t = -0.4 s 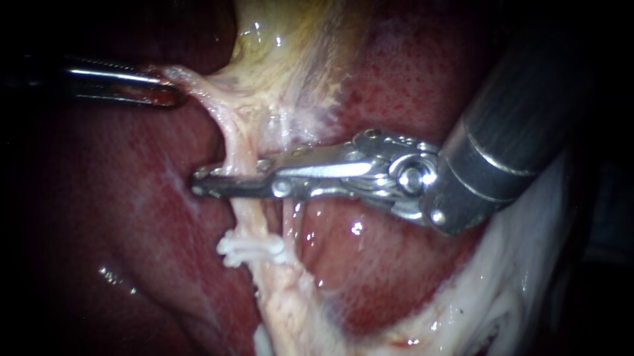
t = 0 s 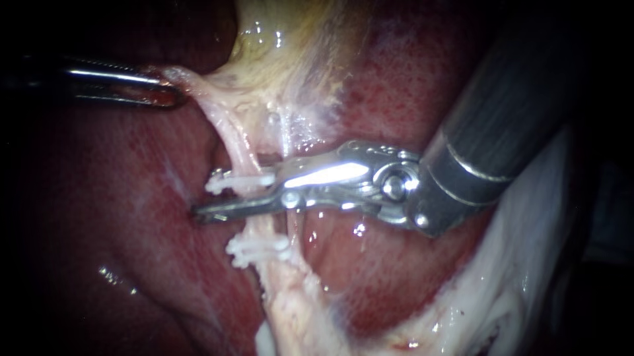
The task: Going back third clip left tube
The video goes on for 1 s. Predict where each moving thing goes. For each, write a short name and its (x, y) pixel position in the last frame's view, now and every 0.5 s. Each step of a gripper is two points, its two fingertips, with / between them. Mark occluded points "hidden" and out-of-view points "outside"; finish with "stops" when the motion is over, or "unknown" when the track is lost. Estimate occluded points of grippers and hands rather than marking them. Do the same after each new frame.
right gripper: (211, 174)/(192, 213) (258, 160)/(248, 215) (350, 165)/(352, 234)

